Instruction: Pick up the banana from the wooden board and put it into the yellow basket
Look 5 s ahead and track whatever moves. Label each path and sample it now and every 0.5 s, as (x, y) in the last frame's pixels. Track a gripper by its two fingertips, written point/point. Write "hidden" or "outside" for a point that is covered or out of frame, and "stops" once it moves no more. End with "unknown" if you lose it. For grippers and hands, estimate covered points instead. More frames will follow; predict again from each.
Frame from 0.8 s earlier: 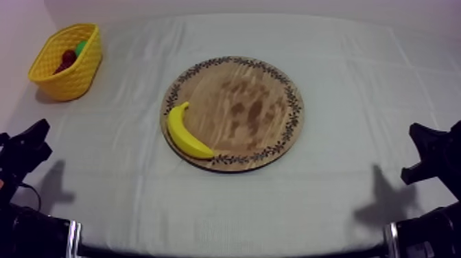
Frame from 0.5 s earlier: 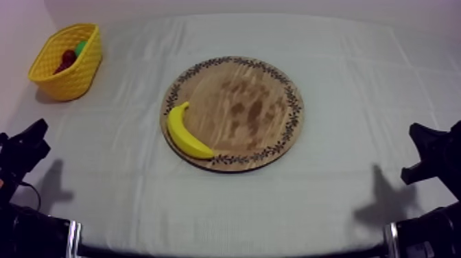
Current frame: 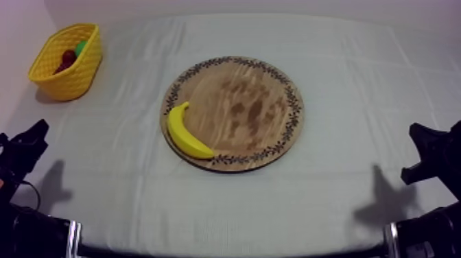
yellow banana: (184, 135) (184, 135) (184, 135) (184, 135) (184, 135) (184, 135) (184, 135) (184, 135) (184, 135) (174, 102) (90, 31)
robot's left gripper: (45, 125)/(45, 125) (34, 100)/(34, 100) (34, 40)/(34, 40) (87, 41)/(87, 41) (133, 60)/(134, 59) (132, 81)/(180, 65) (139, 112)/(188, 100) (154, 129)/(199, 125) (164, 135)/(188, 134) (159, 108)/(175, 104) (82, 46)/(96, 39)

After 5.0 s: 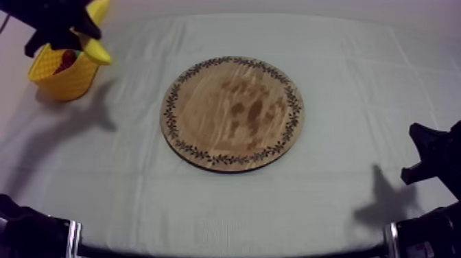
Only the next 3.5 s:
yellow banana: (90, 31) (81, 41) (71, 51) (64, 60) (67, 64) stops
robot's left gripper: (82, 46)/(96, 39) (39, 39)/(51, 34) (41, 43)/(59, 38) (23, 43)/(56, 31) (13, 23)/(27, 16) (18, 52)/(18, 52) (44, 120)/(44, 120) (46, 131)/(46, 131)

